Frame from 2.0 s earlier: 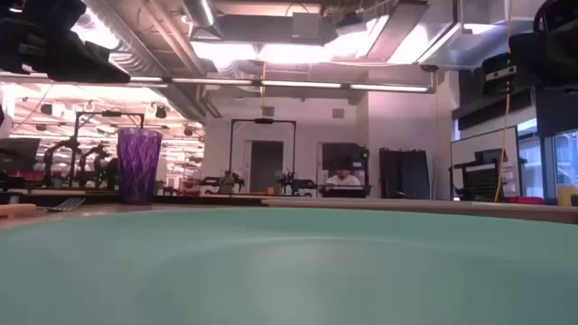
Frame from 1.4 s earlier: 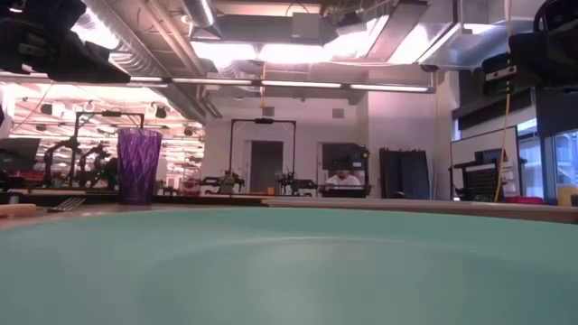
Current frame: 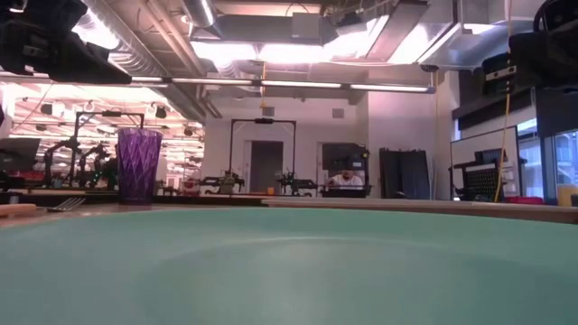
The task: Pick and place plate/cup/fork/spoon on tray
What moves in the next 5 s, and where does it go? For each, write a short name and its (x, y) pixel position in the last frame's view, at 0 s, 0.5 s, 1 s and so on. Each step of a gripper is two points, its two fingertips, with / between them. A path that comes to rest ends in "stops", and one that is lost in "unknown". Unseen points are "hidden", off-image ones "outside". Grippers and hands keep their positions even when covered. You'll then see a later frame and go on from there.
robot's left gripper: (130, 80)/(130, 80) (133, 74)/(133, 74) (144, 7)/(144, 7) (166, 13)/(166, 13) (161, 14)/(161, 14) (155, 43)/(155, 43) (157, 44)/(158, 44) (149, 80)/(155, 80) (155, 116)/(159, 117) (155, 122)/(159, 124) (152, 126)/(156, 128)
robot's right gripper: (513, 42)/(511, 43) (513, 33)/(511, 34) (513, 31)/(510, 32) (485, 48)/(483, 49) (471, 27)/(470, 29) outside/(446, 2) (442, 5)/(442, 7) stops

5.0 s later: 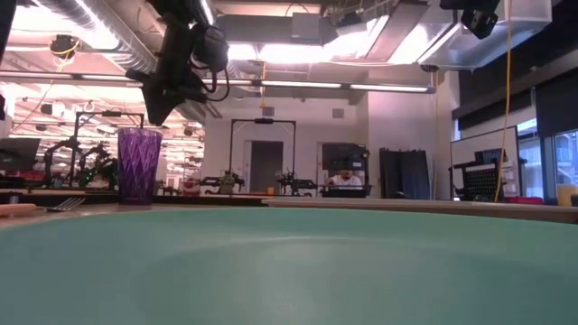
purple textured cup: (138, 166) (136, 166) (139, 161) (166, 142) (234, 127) (289, 121) (292, 148) (296, 165) stops
robot's left gripper: (152, 126)/(156, 128) (150, 137)/(154, 139) (150, 142)/(151, 142) (184, 113)/(184, 113) (247, 63)/(248, 62) (290, 102)/(290, 102) (296, 122)/(296, 122) (297, 140)/(297, 140) (299, 140)/(299, 140) (298, 131)/(298, 132) (303, 126)/(302, 127)

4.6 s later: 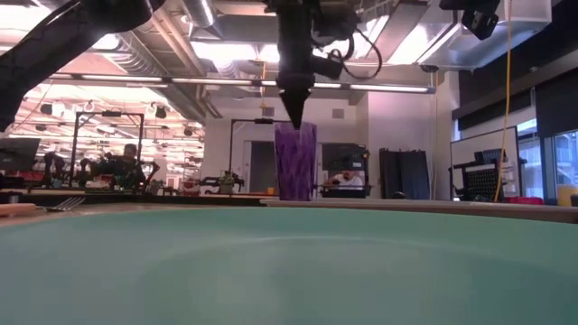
robot's left gripper: (300, 128)/(300, 128) (302, 125)/(302, 126) (305, 104)/(305, 105) (298, 59)/(298, 59) (277, 64)/(277, 64) (250, 138)/(250, 138) (246, 175)/(246, 175) (242, 175)/(242, 175) (252, 160)/(252, 160) (251, 109)/(251, 109) (249, 100)/(249, 100)
robot's right gripper: (442, 6)/(442, 7) (442, 6)/(442, 7) (443, 8)/(443, 10) (451, 55)/(452, 56) (442, 85)/(442, 86) (503, 146)/(504, 146) (526, 169)/(527, 169) (512, 172)/(513, 172) (480, 174)/(481, 175) (461, 195)/(462, 196) (437, 217)/(438, 217)

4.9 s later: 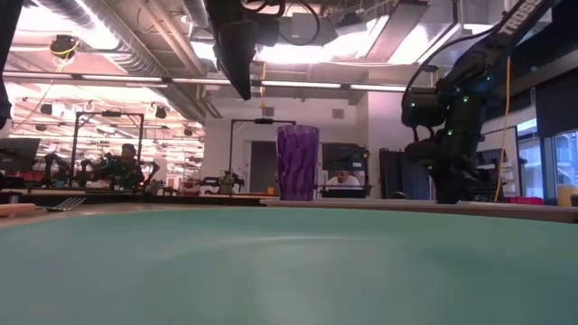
purple textured cup: (297, 164) (292, 164) (288, 164) (283, 164) (270, 164) (266, 164) (262, 164) (244, 163) (239, 163) stops
light grey tray: (421, 213) (414, 213) (408, 212) (401, 212) (384, 212) (377, 211) (372, 211) (347, 210) (339, 210) stops
robot's left gripper: (248, 100)/(248, 100) (249, 100)/(249, 100) (249, 100)/(249, 100) (249, 100)/(249, 100) (249, 100)/(249, 100) (249, 100)/(249, 100) (249, 100)/(249, 100) (249, 100)/(249, 100) (248, 100)/(248, 100) (212, 86)/(212, 86) (160, 69)/(161, 68)
robot's right gripper: (441, 215)/(442, 215) (406, 204)/(407, 204) (414, 200)/(415, 201) (417, 216)/(418, 216) (399, 210)/(400, 211) (409, 183)/(409, 183) (416, 212)/(417, 212) (387, 211)/(387, 211) (374, 163)/(374, 163) (366, 115)/(366, 115) (361, 102)/(361, 103)

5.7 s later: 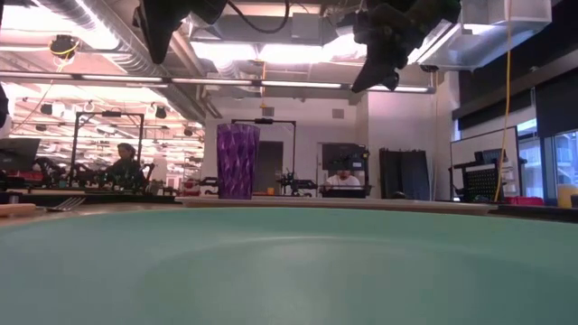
robot's left gripper: (157, 64)/(158, 62) (164, 68)/(165, 67) (164, 68)/(165, 67) (189, 67)/(188, 65) stops
robot's right gripper: (354, 91)/(354, 91) (363, 70)/(363, 71) (375, 86)/(371, 94) (394, 129)/(387, 137) (392, 161)/(383, 173) (380, 198)/(372, 209) (375, 202)/(368, 212) (366, 196)/(360, 206) (364, 197)/(358, 207) (361, 201)/(355, 210) (360, 201)/(354, 211)

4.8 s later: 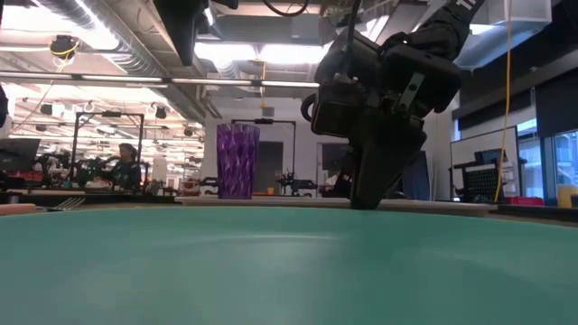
green plate: (284, 268) (284, 268) (284, 268) (291, 265) (326, 256) (351, 239) (335, 195) (327, 170) (333, 173) (331, 189) (329, 201)
robot's left gripper: (188, 66)/(187, 65) (188, 66)/(187, 65) (188, 66)/(187, 65) (188, 66)/(187, 65) (188, 66)/(187, 65) (188, 66)/(187, 65) (188, 66)/(187, 65) (188, 67)/(188, 65) (195, 66)/(194, 64) (198, 69)/(198, 67) (199, 70)/(199, 69)
robot's right gripper: (360, 201)/(355, 210) (361, 204)/(356, 213) (354, 213)/(349, 223) (344, 225)/(342, 230) (352, 221)/(352, 222) (349, 178)/(349, 178) (354, 143)/(354, 144) (365, 140)/(365, 140) (363, 140)/(363, 140) (363, 177)/(363, 177) (361, 195)/(363, 196)

